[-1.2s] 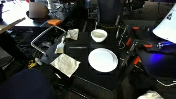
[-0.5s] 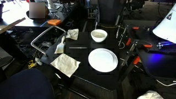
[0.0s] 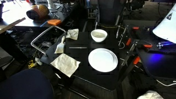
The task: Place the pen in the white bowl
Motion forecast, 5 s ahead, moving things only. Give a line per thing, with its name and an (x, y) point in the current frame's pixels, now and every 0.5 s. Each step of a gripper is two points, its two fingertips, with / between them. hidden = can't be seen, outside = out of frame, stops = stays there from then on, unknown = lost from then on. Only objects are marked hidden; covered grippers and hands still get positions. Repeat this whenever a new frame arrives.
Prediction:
gripper: outside outside (83, 9)/(85, 15) (81, 15)/(83, 22) (83, 19)/(85, 26) (82, 30)/(84, 38) (79, 37)/(79, 45) (78, 41)/(78, 49) (78, 42)/(77, 50) (77, 44)/(77, 52) (76, 48)/(76, 50)

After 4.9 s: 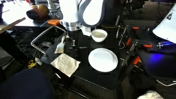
dark gray pen: (78, 48) (78, 48) (81, 41) (84, 32) (87, 27) (90, 24) (92, 26) (95, 28) (96, 29) (96, 32) (95, 33)
gripper: (77, 47)/(76, 51) (76, 48)/(76, 49) (78, 40)/(77, 41) (82, 30)/(81, 31) (86, 26)/(85, 26) (89, 23)/(88, 23) (91, 25)/(90, 25) (93, 26)/(93, 27) (95, 28)/(94, 28) (97, 26)/(92, 29) (97, 21)/(89, 27)

